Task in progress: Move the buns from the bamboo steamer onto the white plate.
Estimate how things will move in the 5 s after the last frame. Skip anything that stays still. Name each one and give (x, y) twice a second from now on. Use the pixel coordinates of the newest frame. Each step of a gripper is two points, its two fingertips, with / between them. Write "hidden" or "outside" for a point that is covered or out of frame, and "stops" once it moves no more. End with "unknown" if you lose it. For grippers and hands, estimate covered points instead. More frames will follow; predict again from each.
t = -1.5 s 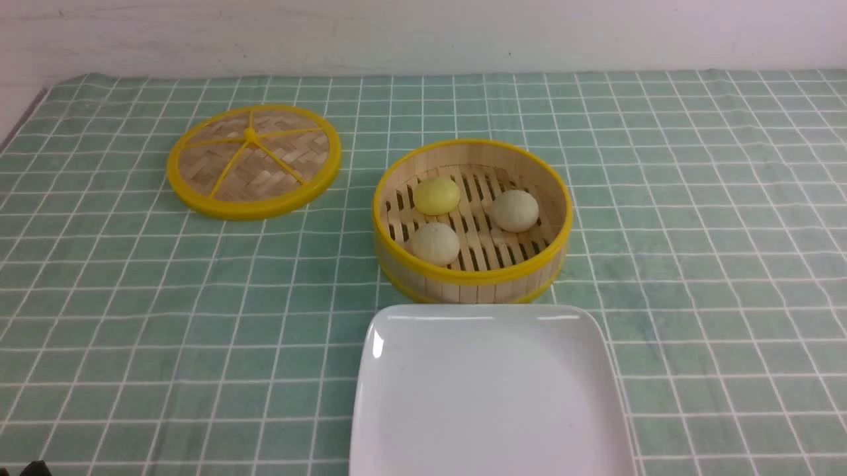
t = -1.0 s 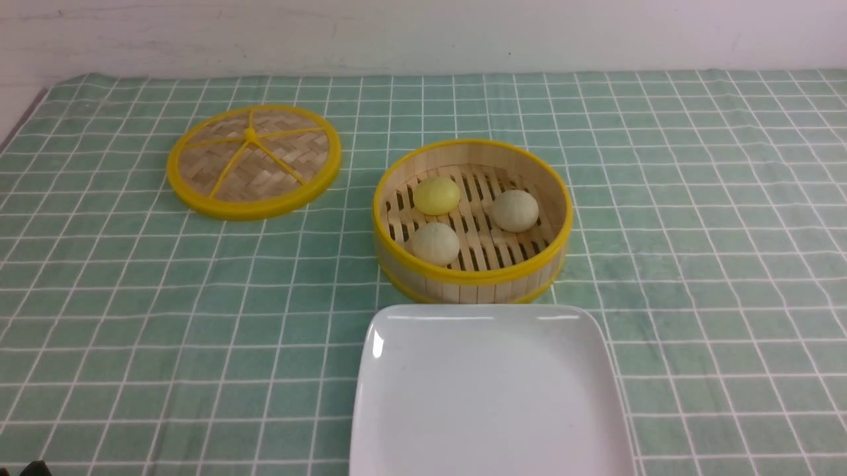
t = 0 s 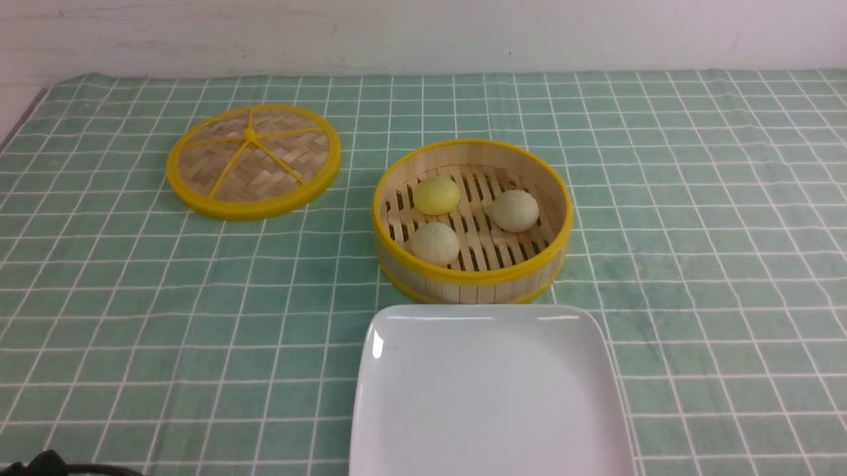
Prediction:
off-white bun: (515, 210) (515, 210) (515, 210) (515, 210) (515, 210) (515, 210) (515, 211) (554, 205) (585, 248) (537, 354) (544, 357)
robot's left gripper: outside/(45, 470) (70, 458)/(74, 436) (56, 430)/(56, 429) outside outside outside outside outside outside outside/(187, 470) outside/(187, 470)
robot's right gripper: outside outside outside (745, 429)/(746, 429) (534, 340)/(536, 339) (510, 217)/(532, 208) (500, 209)/(529, 195) (530, 198)/(532, 197) (595, 272)/(598, 270) (535, 351)/(542, 346) (530, 346)/(555, 331)

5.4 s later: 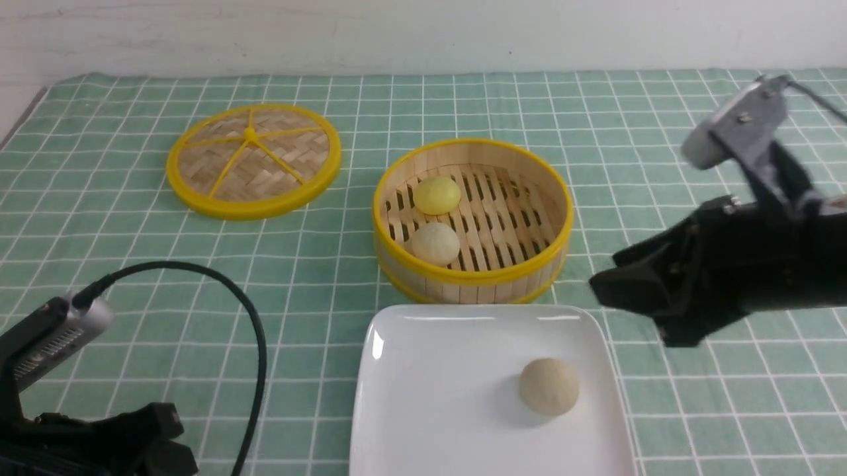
off-white bun: (434, 245) (434, 245) (434, 245) (434, 245) (434, 245) (386, 169) (427, 382) (478, 399) stops
robot's left gripper: outside/(186, 464) (160, 304)/(162, 303) (326, 196)/(328, 195) (415, 215)/(456, 217) (436, 231)/(441, 231) (387, 149)/(390, 149) (424, 359)/(432, 359) (450, 355)/(499, 361) (415, 130)/(416, 129) (434, 167)/(455, 165) (425, 186)/(453, 186)
robot's right gripper: (588, 293)/(610, 271) outside outside outside outside outside outside outside outside outside outside

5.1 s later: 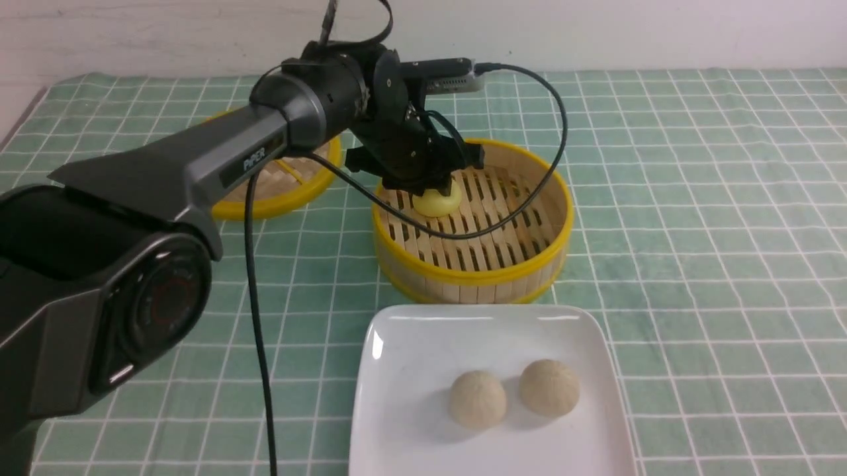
yellow bun: (437, 196) (403, 119) (379, 157) (422, 452) (426, 463) (429, 472) stops
robot's left gripper: (428, 189)/(451, 189) (426, 93)/(428, 93) (340, 73)/(343, 73) (423, 434)/(426, 434) (420, 444)/(441, 446) (432, 351)/(476, 355) (392, 370)/(393, 370) (407, 426)/(447, 431) (398, 379)/(433, 384) (241, 331)/(241, 331) (210, 390)/(211, 390)

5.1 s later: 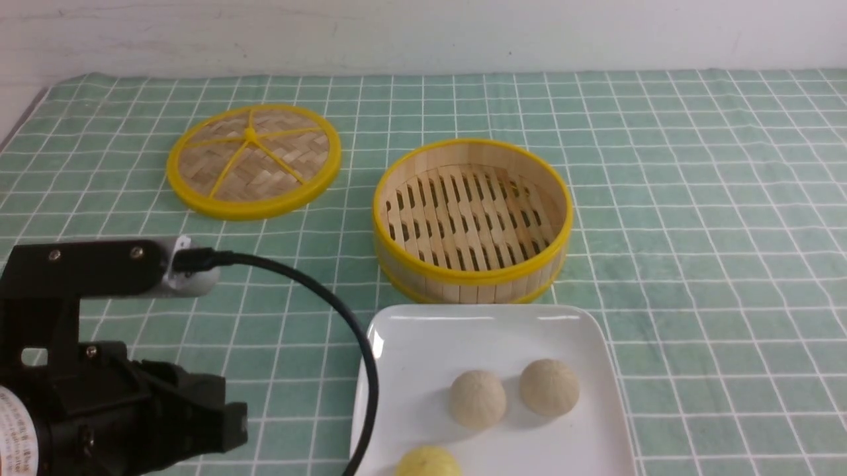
robot's left gripper: (211, 390)/(212, 390) (215, 379)/(217, 380) (212, 377)/(216, 378) (189, 365)/(195, 366) (51, 377)/(57, 377) (163, 303)/(168, 305) (169, 361)/(177, 363) (47, 419)/(60, 420) outside outside outside

